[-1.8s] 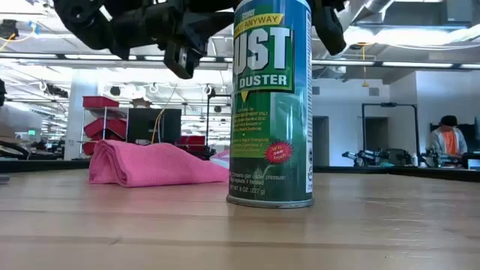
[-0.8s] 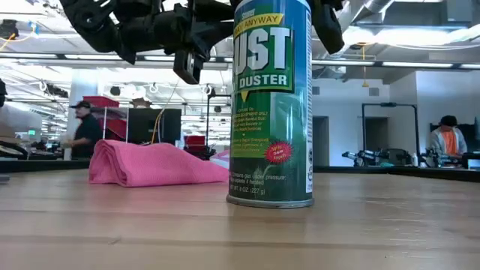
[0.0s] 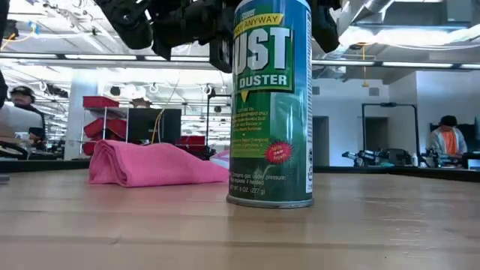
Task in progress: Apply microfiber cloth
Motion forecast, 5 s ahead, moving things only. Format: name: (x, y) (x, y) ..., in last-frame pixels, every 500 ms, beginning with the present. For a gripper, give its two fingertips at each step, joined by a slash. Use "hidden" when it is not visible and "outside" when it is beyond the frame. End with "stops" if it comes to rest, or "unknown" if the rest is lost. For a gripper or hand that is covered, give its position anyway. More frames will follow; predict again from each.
black smartphone: hidden hidden hidden hidden hidden hidden (247, 56) (243, 60) (213, 47) (225, 57) (237, 70)
left gripper: (261, 22)/(260, 11) (261, 25)/(260, 14) (259, 32)/(259, 21) (259, 34)/(259, 22) (257, 29)/(254, 17) (249, 29)/(245, 19) (247, 50)/(244, 44) (242, 64)/(240, 59) (211, 52)/(209, 48) (227, 62)/(223, 60) (240, 70)/(236, 69)
right gripper: (263, 21)/(263, 9) (266, 23)/(266, 11) (273, 29)/(273, 15) (276, 32)/(276, 15) (271, 32)/(270, 5) (270, 24)/(269, 2) outside outside outside outside outside

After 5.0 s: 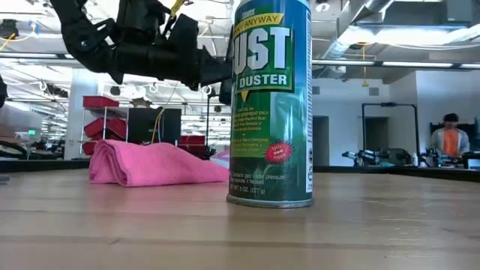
black smartphone: (237, 70) (239, 62) (240, 62) (240, 62) hidden hidden hidden hidden (216, 62) (199, 70) (194, 76)
left gripper: (240, 70)/(236, 69) (241, 65)/(238, 63) (241, 65)/(238, 63) (243, 66)/(239, 64) (249, 70)/(245, 68) (249, 70)/(245, 68) (249, 70)/(245, 68) (243, 70)/(239, 68) (215, 69)/(212, 67) (196, 75)/(194, 73) (192, 81)/(189, 78)

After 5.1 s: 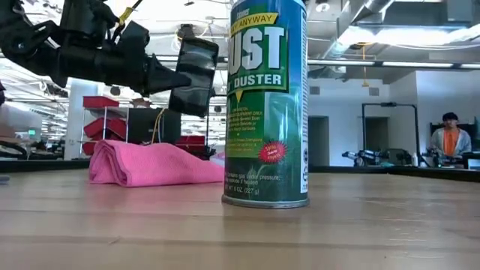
black smartphone: (193, 77) (192, 81) (189, 87) (186, 90) (185, 93) (184, 95) (184, 96) (184, 96) (185, 95) (186, 93) (187, 89)
pink microfiber cloth: (154, 165) (154, 165) (154, 165) (154, 165) (154, 165) (154, 165) (153, 165) (156, 158) (170, 137) (179, 113) (184, 88)
left gripper: (191, 82)/(189, 79) (189, 86)/(187, 84) (185, 91)/(183, 88) (183, 94)/(181, 92) (182, 97)/(180, 95) (183, 100)/(180, 97) (183, 101)/(181, 99) (183, 101)/(181, 99) (184, 100)/(181, 97) (184, 97)/(182, 95) (185, 94)/(182, 91)
right gripper: outside (259, 66)/(257, 62) (232, 77)/(231, 72) (211, 90)/(213, 85) (188, 110)/(193, 107) (175, 129)/(186, 127) (169, 145)/(188, 144) (173, 148)/(189, 148) (182, 121)/(190, 119) (188, 97)/(193, 95) (192, 75)/(196, 73)

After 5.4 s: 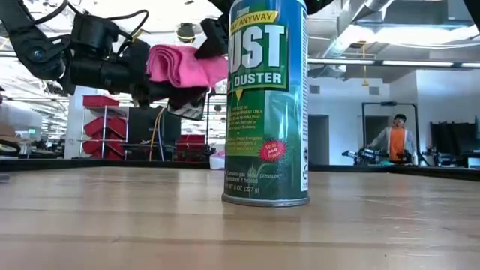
black smartphone: (188, 87) (187, 89) (186, 92) (187, 92) (188, 90) (189, 89) (189, 90) (188, 92) (187, 94) (187, 96) (187, 105)
pink microfiber cloth: (188, 67) (187, 70) (191, 87) (202, 104) (215, 119) (228, 134) (281, 142) (343, 148) (365, 166) (357, 166) (357, 166)
left gripper: (185, 91)/(183, 89) (185, 93)/(182, 90) (184, 96)/(182, 94) (185, 96)/(182, 93) (186, 94)/(183, 92) (187, 93)/(184, 90) (186, 94)/(184, 91) (185, 95)/(183, 93) (185, 97)/(183, 94) (185, 99)/(182, 97) (185, 107)/(183, 103)
right gripper: (195, 57)/(199, 56) (190, 63)/(194, 63) (196, 82)/(201, 80) (209, 93)/(214, 91) (223, 102)/(228, 101) (237, 111)/(242, 110) (285, 120)/(290, 119) (341, 130)/(347, 129) (373, 164)/(381, 160) (359, 146)/(371, 149) (352, 140)/(349, 128)

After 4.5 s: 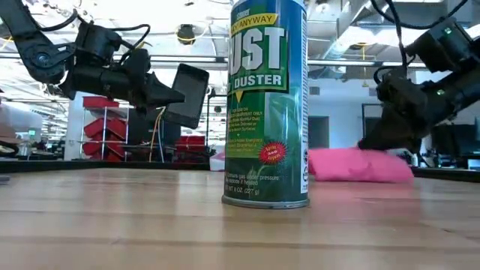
black smartphone: (187, 96) (187, 105) (169, 117) (161, 136) (154, 150) (150, 160) (153, 162) (159, 162) (162, 165) (162, 171) (161, 174)
left gripper: (185, 99)/(182, 97) (185, 107)/(183, 103) (167, 119)/(166, 113) (160, 136)/(158, 130) (153, 149)/(150, 152) (150, 156)/(148, 171) (155, 150)/(149, 177) (159, 140)/(147, 165) (151, 126)/(140, 143) (137, 110)/(130, 118) (131, 93)/(128, 95)
right gripper: (359, 146)/(371, 149) (352, 140)/(349, 128) (352, 130)/(349, 121) (356, 119)/(354, 108) (358, 118)/(356, 108) (359, 118)/(357, 108) (360, 119)/(358, 110) (363, 120)/(361, 111) (366, 113)/(366, 105) (370, 101)/(371, 97) (371, 88)/(371, 85)

